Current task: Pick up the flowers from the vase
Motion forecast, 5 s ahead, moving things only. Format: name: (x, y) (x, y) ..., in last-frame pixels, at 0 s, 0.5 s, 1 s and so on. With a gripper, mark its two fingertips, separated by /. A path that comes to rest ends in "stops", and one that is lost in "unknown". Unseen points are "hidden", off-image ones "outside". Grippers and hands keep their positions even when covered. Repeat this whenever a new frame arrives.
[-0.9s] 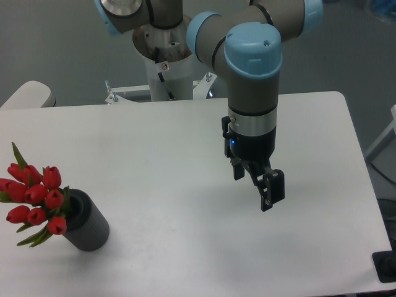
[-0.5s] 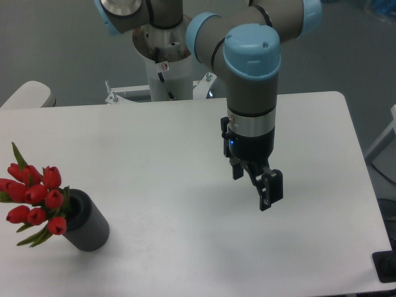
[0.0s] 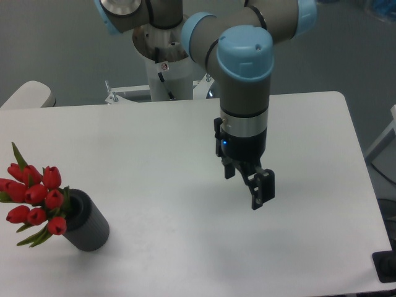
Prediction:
gripper: (259, 205)/(233, 177) (229, 210)/(201, 183) (187, 199)/(153, 174) (139, 191)/(110, 163) (120, 192)/(93, 161) (99, 201)/(76, 168) (77, 209)/(57, 175) (71, 211)/(53, 177) (66, 215)/(48, 180) (62, 216)/(45, 182) (59, 220)/(42, 184)

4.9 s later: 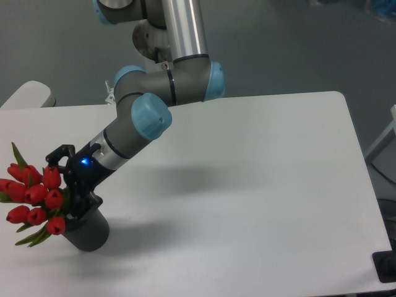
red tulip bouquet: (38, 200) (34, 197) (29, 194) (28, 191) (28, 187) (28, 183) (20, 177) (35, 171) (102, 180) (174, 194) (197, 187)
dark grey cylindrical vase: (84, 220) (80, 221) (76, 223) stops
gripper: (61, 218)/(44, 183) (55, 220)/(39, 185) (48, 215)/(38, 193) (48, 213)/(39, 194) (51, 210)/(38, 191) (44, 206)/(28, 187) (32, 204)/(14, 185) (34, 199)/(15, 179) (106, 211)/(88, 194) (192, 229)/(173, 214) (208, 220)/(189, 206)

